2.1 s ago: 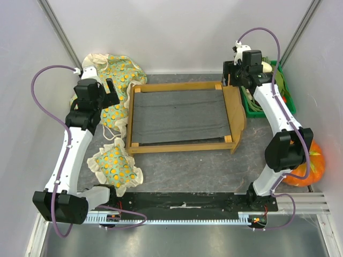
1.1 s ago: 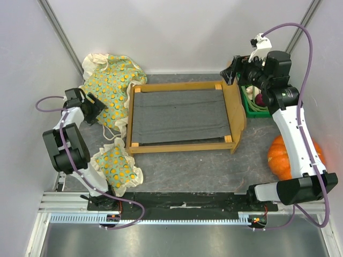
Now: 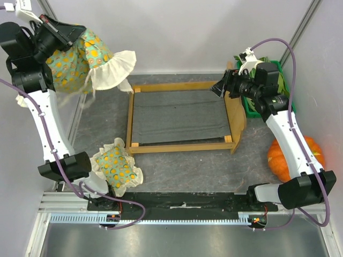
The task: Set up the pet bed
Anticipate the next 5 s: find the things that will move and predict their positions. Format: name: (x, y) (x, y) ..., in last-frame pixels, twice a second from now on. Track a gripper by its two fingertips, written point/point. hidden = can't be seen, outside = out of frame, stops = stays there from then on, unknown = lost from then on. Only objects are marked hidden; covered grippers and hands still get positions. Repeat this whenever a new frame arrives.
large lemon-print ruffled cushion: (80, 65) (144, 104) (146, 136) (147, 140) (145, 140) (145, 140) (140, 133) (158, 82) (180, 105) (185, 106) (188, 120)
robot's left gripper: (86, 27)/(86, 27) (162, 79)/(162, 79) (169, 124)/(173, 122) (139, 119)/(155, 118) (98, 98)/(113, 89) (105, 106)/(115, 99) (116, 103)/(116, 103) (118, 69)/(118, 69) (146, 97)/(146, 97) (149, 112)/(149, 112) (135, 114)/(147, 110)
robot's right gripper: (211, 88)/(222, 86) (211, 85)/(222, 84) (204, 91)/(215, 89) (188, 123)/(199, 121) (182, 159)/(190, 157) (157, 161)/(172, 158) (157, 128)/(157, 128) (189, 55)/(189, 55) (203, 84)/(203, 84) (215, 87)/(218, 86) (212, 81)/(227, 76)

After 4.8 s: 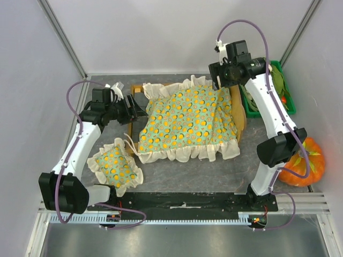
large lemon-print ruffled cushion: (188, 120) (188, 120) (188, 120) (175, 114) (177, 118) stops
small lemon-print ruffled pillow: (115, 167) (115, 167) (115, 167) (115, 167) (115, 167) (115, 167) (115, 167) (115, 167) (117, 166) (110, 159) (99, 154)
robot's left gripper: (137, 119)/(147, 115) (144, 111)/(155, 106) (164, 113)/(164, 113) (150, 82)/(150, 82) (134, 112)/(146, 108) (124, 118)/(138, 113) (113, 141)/(127, 131) (101, 156)/(115, 143) (113, 167)/(119, 158) (106, 146)/(106, 146) (81, 149)/(91, 138)
robot's right gripper: (214, 87)/(228, 83) (188, 102)/(201, 96) (193, 125)/(205, 119) (185, 116)/(196, 112) (185, 113)/(199, 107) (208, 110)/(224, 106) (217, 113)/(217, 113) (219, 109)/(225, 106) (210, 96)/(226, 91) (202, 101)/(216, 96) (181, 118)/(193, 110)

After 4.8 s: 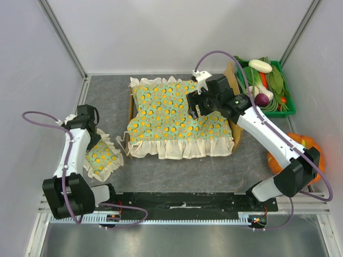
robot's left gripper: (88, 150)/(93, 145) (84, 137)/(98, 125) (92, 130)/(108, 121) (97, 131)/(111, 122) (104, 128)/(117, 120) (128, 126)/(140, 124) (136, 132)/(147, 133) (139, 137)/(149, 140) (146, 134)/(146, 134) (154, 123)/(154, 123) (152, 132)/(152, 132)
robot's right gripper: (189, 112)/(202, 105) (157, 137)/(169, 130) (132, 142)/(145, 137) (131, 140)/(142, 137) (146, 139)/(146, 139) (165, 126)/(165, 126) stops

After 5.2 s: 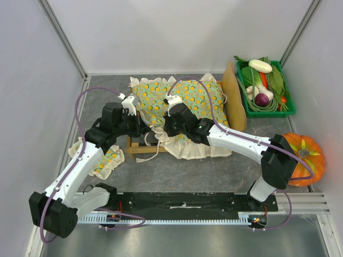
robot's left gripper: (151, 130)/(151, 130) (150, 135)/(150, 135) (141, 143)/(150, 142) (129, 146)/(143, 142) (136, 161)/(147, 156) (136, 152)/(149, 148) (137, 150)/(147, 146) (132, 148)/(143, 144) (133, 154)/(137, 152) (142, 151)/(142, 151) (140, 164)/(140, 164)
robot's right gripper: (165, 128)/(165, 128) (164, 128)/(164, 128) (163, 129)/(163, 129) (163, 132)/(163, 132) (158, 140)/(158, 140) (158, 136)/(158, 136) (157, 133)/(157, 133) (156, 134)/(156, 134) (156, 134)/(156, 134) (155, 135)/(156, 135) (146, 141)/(155, 135)

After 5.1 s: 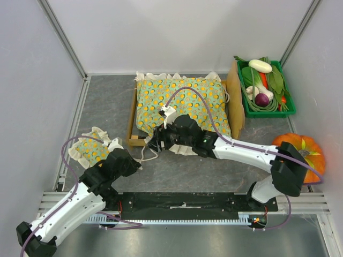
large lemon-print ruffled cushion: (182, 110) (182, 110) (186, 106) stops
wooden pet bed frame: (186, 110) (186, 110) (191, 105) (193, 102) stops
robot's left gripper: (140, 164)/(140, 164) (141, 161)/(141, 161) (150, 163)/(150, 163) (157, 173)/(157, 173) (138, 163)/(138, 163) (134, 159)/(134, 159) (144, 164)/(144, 164) (148, 166)/(148, 166) (147, 166)/(147, 166) (145, 165)/(145, 165) (142, 166)/(146, 165)
robot's right gripper: (147, 145)/(155, 139) (164, 158)/(171, 155) (198, 143)/(206, 140) (178, 155)/(188, 150) (154, 158)/(164, 155) (153, 150)/(153, 150) (157, 159)/(164, 157) (145, 161)/(151, 160) (144, 161)/(145, 162) (146, 163)/(146, 163) (149, 165)/(149, 165)

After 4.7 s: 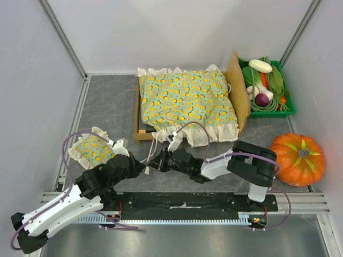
robot's left gripper: (144, 165)/(144, 165) (139, 161)/(149, 159) (154, 143)/(160, 143) (156, 142)/(161, 142) (155, 142)/(160, 142) (156, 142)/(159, 142) (155, 140)/(155, 140) (151, 142)/(151, 142) (150, 147)/(150, 147) (152, 150)/(152, 150) (151, 151)/(157, 152)
robot's right gripper: (147, 163)/(147, 163) (153, 166)/(153, 166) (158, 166)/(158, 166) (157, 165)/(157, 165) (155, 164)/(155, 164) (155, 165)/(155, 165) (155, 164)/(155, 164) (156, 152)/(156, 152) (154, 141)/(154, 141) (153, 137)/(153, 137) (150, 141)/(150, 141)

